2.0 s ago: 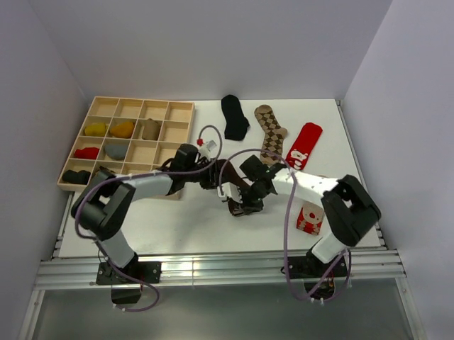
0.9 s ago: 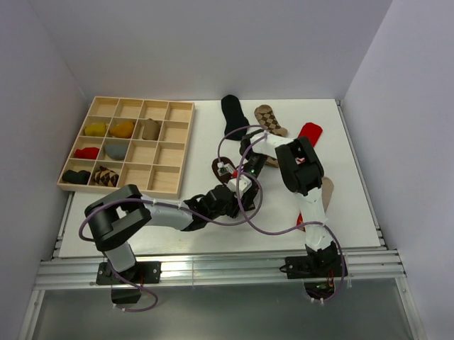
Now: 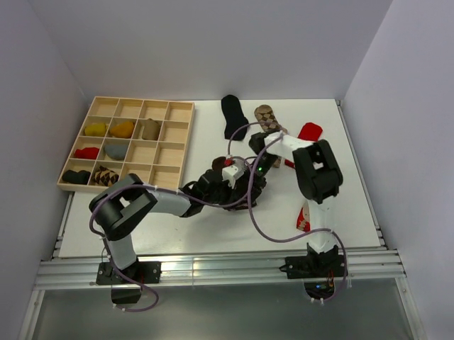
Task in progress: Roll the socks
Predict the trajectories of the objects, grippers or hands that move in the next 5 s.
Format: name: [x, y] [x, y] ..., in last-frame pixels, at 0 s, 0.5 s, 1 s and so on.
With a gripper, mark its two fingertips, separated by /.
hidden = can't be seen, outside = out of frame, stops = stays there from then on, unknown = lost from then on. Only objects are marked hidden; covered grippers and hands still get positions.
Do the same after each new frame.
robot's left gripper: [241, 201]/[242, 201] [241, 200]/[241, 200] [240, 204]/[240, 204] [239, 206]/[239, 206] [231, 198]/[235, 197] [219, 182]/[225, 184] [235, 196]/[242, 203] [243, 200]/[243, 200] [239, 198]/[239, 198] [242, 205]/[242, 205] [242, 208]/[242, 208]
robot's right gripper: [248, 204]/[250, 200] [265, 186]/[269, 177] [253, 211]/[253, 197] [245, 210]/[244, 204] [245, 208]/[244, 206] [248, 206]/[248, 204] [249, 206]/[249, 205] [249, 207]/[250, 205] [264, 184]/[268, 177] [255, 209]/[256, 195] [248, 209]/[248, 206]

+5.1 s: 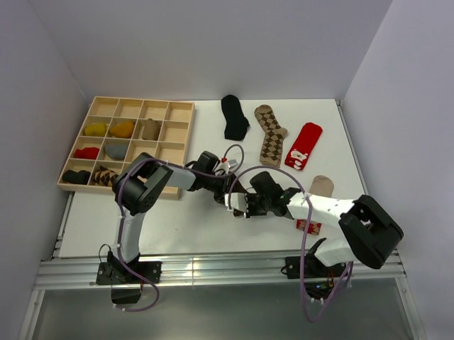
dark brown sock: [239, 194] [242, 195] [244, 196] [245, 197] [246, 198] [246, 196] [244, 195] [241, 194] [244, 197] [250, 204] [256, 211]
robot's left gripper: [241, 207]/[242, 207] [221, 188]/[224, 188] [214, 188]/[219, 190] [240, 208]/[246, 215] [247, 212]/[248, 213] [242, 206]/[243, 206] [244, 203]/[244, 203] [243, 207]/[244, 207] [242, 211]/[243, 211] [238, 200]/[240, 200] [220, 183]/[221, 184]
robot's right gripper: [248, 208]/[248, 206] [252, 211]/[252, 208] [251, 211]/[251, 210] [253, 216]/[253, 215] [254, 215]/[254, 215] [255, 193]/[257, 188] [272, 193]/[275, 183] [257, 214]/[256, 198] [252, 212]/[251, 208] [253, 207]/[252, 204] [268, 219]/[268, 215]

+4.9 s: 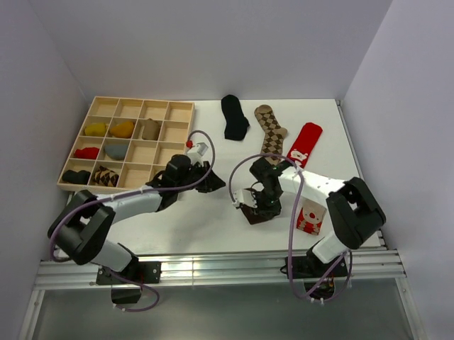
dark brown sock: [256, 210] [255, 211] [254, 211] [254, 211] [250, 210] [246, 209] [244, 208] [242, 207] [240, 206] [248, 208] [259, 211]
robot's left gripper: [224, 183]/[225, 184] [219, 189]/[222, 191] [250, 219]/[255, 225] [253, 218]/[257, 225] [256, 219]/[256, 219] [246, 216]/[246, 216] [244, 214]/[244, 214] [243, 214]/[243, 214] [242, 214]/[242, 214] [239, 203]/[241, 203] [216, 184]/[219, 184]
robot's right gripper: [268, 218]/[267, 215] [265, 219]/[264, 217] [263, 220]/[263, 218] [263, 219]/[263, 218] [262, 217]/[262, 214] [275, 182]/[277, 174] [270, 206]/[272, 190] [256, 223]/[254, 207] [249, 213]/[248, 209] [259, 211]/[259, 207] [267, 214]/[266, 211]

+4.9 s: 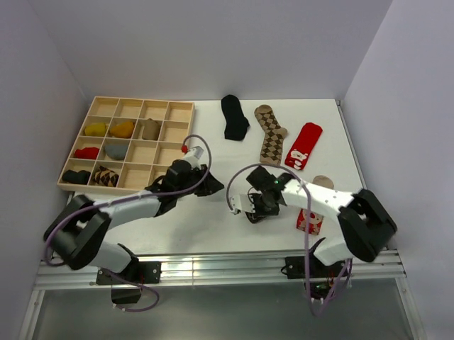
robot's left gripper: [221, 186]/[223, 186] [223, 194]/[229, 197] [256, 213]/[262, 221] [261, 217]/[266, 224] [263, 217]/[263, 217] [260, 212]/[260, 212] [257, 207]/[257, 207] [255, 206]/[255, 206] [255, 206]/[255, 206] [254, 206]/[254, 206] [231, 202]/[235, 202]
robot's right gripper: [267, 214]/[266, 211] [272, 218]/[272, 216] [269, 220]/[269, 219] [269, 221]/[269, 219] [267, 219]/[268, 216] [264, 183]/[266, 176] [281, 202]/[285, 189] [270, 215]/[270, 199] [265, 214]/[264, 198] [262, 206]/[262, 203] [261, 206]/[261, 202]

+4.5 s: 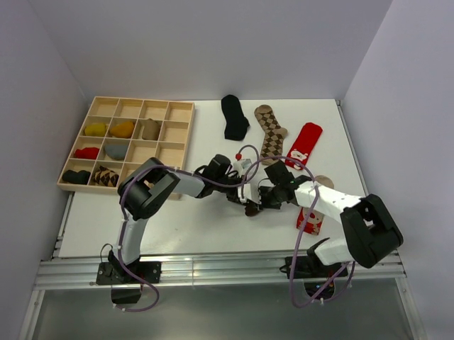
dark brown sock: [251, 208] [252, 207] [254, 206] [257, 205] [258, 205] [258, 204] [258, 204] [257, 203] [258, 201] [260, 199] [260, 198]
robot's left gripper: [253, 206]/[253, 206] [228, 201]/[232, 201] [233, 198]/[240, 203] [244, 199]/[253, 207] [248, 203]/[258, 213] [248, 208]/[259, 219] [257, 207]/[268, 221] [256, 206]/[264, 220] [255, 201]/[262, 214] [258, 200]/[260, 205] [260, 202]/[260, 202]

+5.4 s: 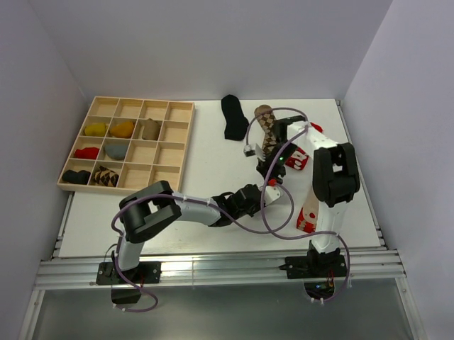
dark brown sock: [258, 200] [253, 201] [235, 185] [193, 142] [180, 131] [177, 133] [175, 133] stops
beige and red reindeer sock: [315, 205] [315, 205] [315, 205] [315, 205] [315, 205] [315, 205] [315, 205] [315, 205] [315, 205] [314, 205] [294, 201]
robot's left gripper: [260, 199]/[260, 199] [254, 198]/[254, 199] [233, 188]/[234, 188] [193, 134]/[193, 134] [174, 130]/[174, 130] [175, 134]/[176, 134] [171, 136]/[180, 136] [170, 136]/[183, 135] [164, 117]/[178, 115] [170, 113]/[184, 112] [169, 113]/[184, 111]
robot's right gripper: [268, 193]/[268, 185] [281, 172]/[285, 164] [285, 167]/[290, 159] [287, 163]/[292, 156] [291, 161]/[297, 154] [294, 164]/[300, 157] [295, 165]/[301, 158] [297, 166]/[305, 160] [312, 207]/[321, 202] [312, 208]/[321, 201] [294, 204]/[300, 195]

